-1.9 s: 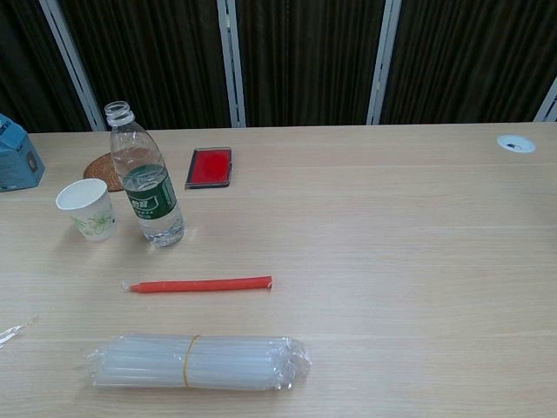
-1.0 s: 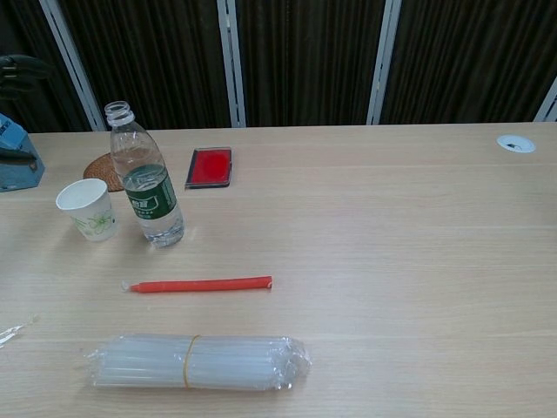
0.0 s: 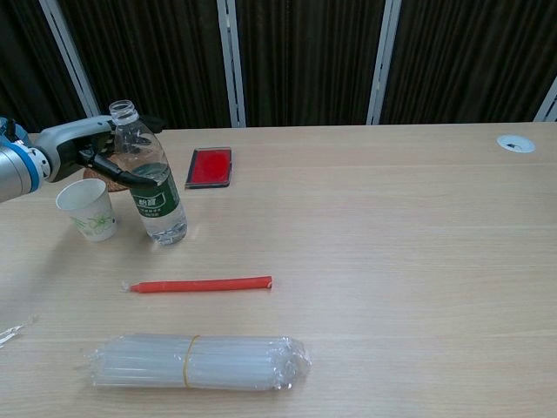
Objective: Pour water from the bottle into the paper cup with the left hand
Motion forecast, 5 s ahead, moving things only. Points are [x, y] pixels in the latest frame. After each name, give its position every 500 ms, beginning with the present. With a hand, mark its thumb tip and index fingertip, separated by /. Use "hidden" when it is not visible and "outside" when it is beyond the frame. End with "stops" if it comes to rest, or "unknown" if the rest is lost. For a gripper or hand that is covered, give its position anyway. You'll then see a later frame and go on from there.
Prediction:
clear water bottle with green label: [151, 179] [157, 178] [163, 176] [162, 139] [62, 77] [0, 109] hidden [0, 183] [0, 181] [0, 180] [0, 171]
left robot hand: [158, 183]/[166, 123] [177, 199]/[183, 141] [190, 187]/[191, 171] [191, 152]/[190, 134] [94, 90]/[94, 70] [0, 124]/[4, 100] outside [4, 198]/[1, 151] [9, 206]/[7, 146] [13, 203]/[17, 146] [4, 194]/[13, 139]

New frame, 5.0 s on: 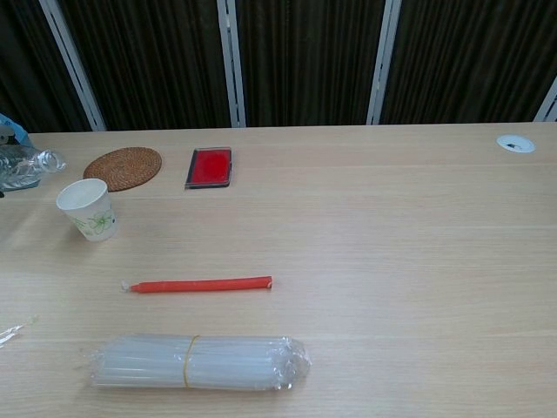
clear water bottle with green label: [0, 171] [0, 166] [0, 164] [0, 163] [0, 163] [0, 164] [0, 157] [13, 100] [110, 92] [183, 139] [206, 179]
left robot hand: [4, 194]/[13, 139] [0, 191]/[8, 137] [0, 189]/[6, 135] [0, 188]/[7, 135] [0, 188]/[7, 135] [0, 189]/[9, 135] [14, 182]/[10, 120] [39, 118]/[39, 87] [142, 112]/[142, 84] [214, 160]/[214, 135] [235, 199]/[235, 176]

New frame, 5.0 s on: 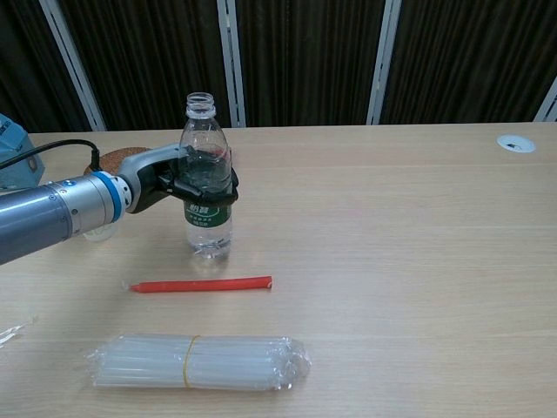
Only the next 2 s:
clear water bottle with green label: [206, 179] [207, 195] [202, 200] stops
left robot hand: [235, 199]/[235, 176] [236, 214]/[241, 196] [228, 227]/[233, 159] [189, 199]/[201, 129] [99, 165]/[122, 74]

